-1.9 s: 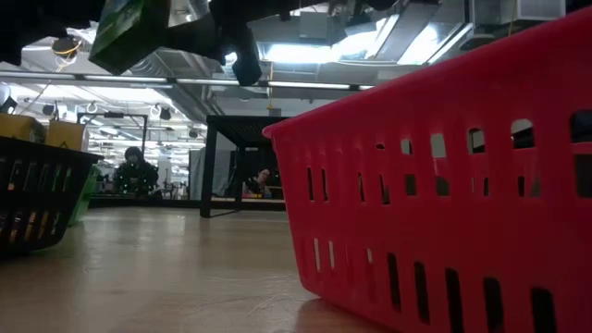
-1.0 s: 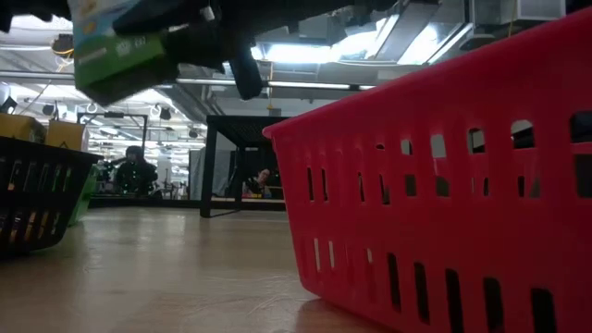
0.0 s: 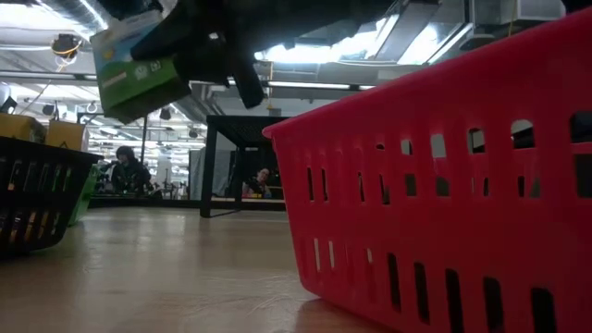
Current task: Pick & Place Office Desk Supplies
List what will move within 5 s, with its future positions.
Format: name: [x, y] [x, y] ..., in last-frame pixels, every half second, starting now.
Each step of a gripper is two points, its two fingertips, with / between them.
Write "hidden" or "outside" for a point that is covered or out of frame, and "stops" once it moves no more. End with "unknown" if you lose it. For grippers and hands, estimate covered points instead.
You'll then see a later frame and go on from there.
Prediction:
green and yellow crayon box: [139, 68] [138, 66] [137, 64] [137, 63] [122, 72] [87, 73] [63, 39] [11, 30] [37, 117] [50, 121] [53, 128]
green plastic basket: [51, 192] [51, 192] [51, 192] [51, 192] [51, 192] [51, 192] [51, 192] [49, 192] [37, 192] hidden hidden
yellow crayon box: [67, 143] [67, 143] [67, 143] [67, 143] [59, 143] [48, 142] hidden hidden hidden hidden hidden
robot's left gripper: [154, 26]/outside [142, 32]/[122, 6] [142, 39]/[123, 16] [137, 39]/[126, 28] [131, 32]/[131, 32] [100, 39]/[100, 39] [86, 2]/[86, 2] outside [50, 68]/[50, 68] [73, 67]/[73, 67] [61, 87]/[61, 87]
robot's right gripper: [141, 41]/[152, 57] [143, 42]/[153, 57] [144, 45]/[155, 61] [144, 45]/[155, 61] [144, 45]/[154, 60] [138, 1]/[168, 51] [142, 7]/[167, 49] [141, 6]/[166, 49] [140, 2]/[165, 46] stops

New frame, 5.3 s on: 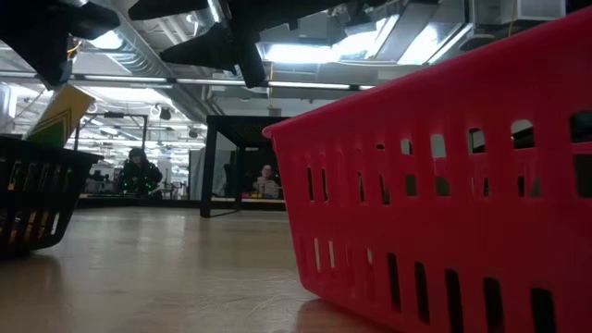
green and yellow crayon box: [52, 130] [26, 133] [3, 134] hidden hidden hidden hidden hidden hidden hidden hidden
robot's left gripper: [70, 80]/[70, 80] [11, 93]/[11, 93] outside outside outside outside [117, 1]/outside [137, 38]/[113, 30] [127, 49]/[98, 36] [17, 35]/outside outside
robot's right gripper: [141, 4]/[165, 47] [142, 9]/[167, 51] [143, 10]/[167, 52] [143, 10]/[167, 52] [144, 14]/[169, 54] [142, 7]/[165, 46] outside/[156, 23] outside/[194, 1] [248, 0]/[270, 37] [255, 10]/[277, 43] [255, 17]/[278, 47]

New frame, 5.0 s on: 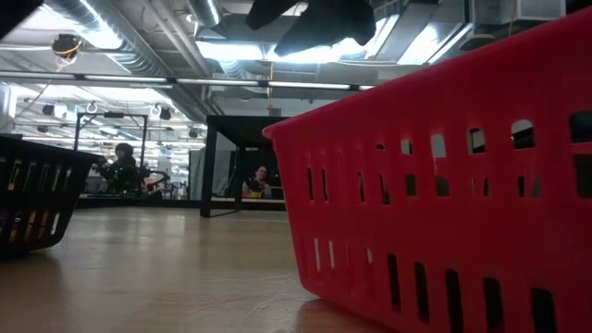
black plastic basket: [32, 194] [32, 194] [45, 194] [58, 193] [80, 107] [147, 46] [202, 54] [234, 73] [247, 86] [257, 90] [250, 100]
robot's left gripper: outside outside outside outside outside [119, 25]/[118, 24] [204, 44]/[204, 44] [232, 68]/[232, 68] [249, 80]/[249, 80] [254, 93]/[254, 93] [250, 108]/[250, 108]
robot's right gripper: [255, 17]/[278, 47] [257, 22]/[282, 51] [260, 21]/[285, 51] [260, 22]/[285, 51] [261, 24]/[285, 51] [276, 4]/[299, 29] outside outside outside outside outside

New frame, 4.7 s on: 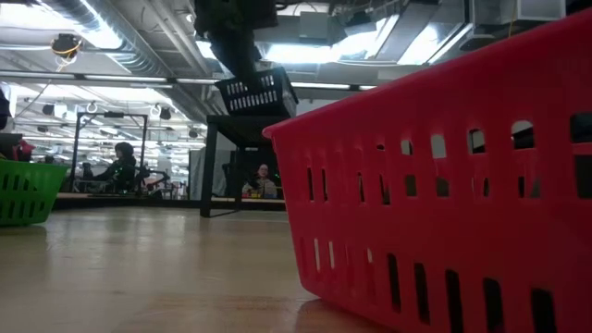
robot's left gripper: [254, 99]/[254, 99] [250, 110]/[250, 110] [247, 114]/[247, 114] [249, 115]/[249, 113] [265, 103]/[265, 101] [268, 84]/[267, 79] outside outside outside outside outside

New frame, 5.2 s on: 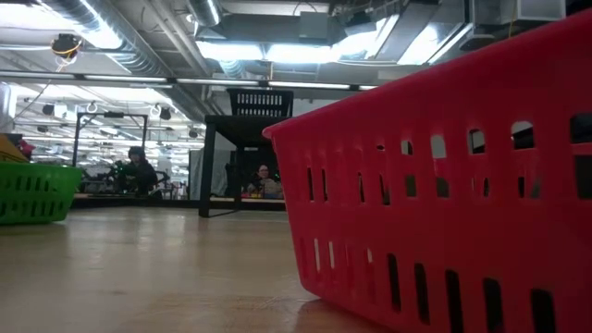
green plastic basket: [33, 192] [32, 192] [43, 191] [102, 106] [160, 55] [218, 54] [263, 57] [258, 72] [263, 79] [266, 123] [287, 123]
yellow crayon box: [7, 159] [7, 159] [13, 154] hidden hidden hidden hidden hidden hidden [254, 88] [303, 78]
robot's left gripper: outside outside outside outside [85, 42]/[84, 41] [138, 42]/[137, 42] [184, 55]/[183, 55] [169, 71]/[169, 71] [177, 89]/[177, 89] [187, 118]/[186, 118] [219, 101]/[218, 101]
robot's right gripper: outside outside outside outside outside outside outside outside outside/[334, 39] [353, 62]/[363, 102] [365, 69]/[375, 111]

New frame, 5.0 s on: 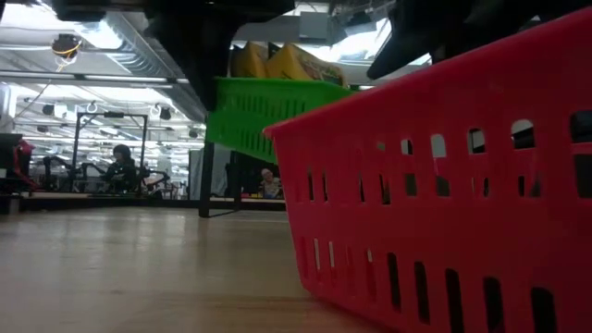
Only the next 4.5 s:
green plastic basket: [287, 123] [303, 99] [302, 98] [302, 99] [306, 94] [308, 54] [303, 1] [297, 1] [322, 32] [336, 76]
yellow crayon box: [303, 78] [320, 60] [317, 61] [314, 61] [316, 50] [317, 39] hidden hidden [343, 30] [336, 55]
robot's left gripper: [219, 101]/[218, 101] [238, 81]/[238, 81] [229, 80]/[229, 80] [235, 78]/[231, 78] [266, 32]/[246, 39] outside outside outside outside outside
robot's right gripper: [365, 69]/[375, 111] [368, 106]/[381, 143] [370, 110]/[376, 130] [373, 116]/[374, 118] [376, 115]/[376, 117] [375, 91]/[375, 92] outside outside [351, 32]/[351, 33] [363, 66]/[363, 66]

